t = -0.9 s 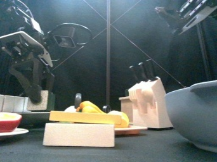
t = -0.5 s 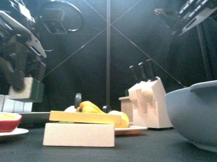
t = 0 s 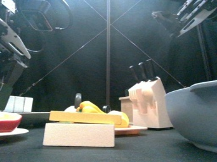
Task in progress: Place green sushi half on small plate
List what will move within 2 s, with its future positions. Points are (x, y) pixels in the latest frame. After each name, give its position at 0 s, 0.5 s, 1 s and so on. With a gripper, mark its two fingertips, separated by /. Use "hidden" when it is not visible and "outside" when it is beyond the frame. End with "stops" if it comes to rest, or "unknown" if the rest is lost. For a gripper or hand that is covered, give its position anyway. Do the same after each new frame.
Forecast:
red toy fruit half: (6, 122) (6, 122) (6, 122) (8, 117) (4, 122)
left gripper: (0, 93)/(3, 93) (0, 95)/(2, 95) (0, 97)/(1, 97) (0, 103)/(2, 105) (0, 101)/(1, 103)

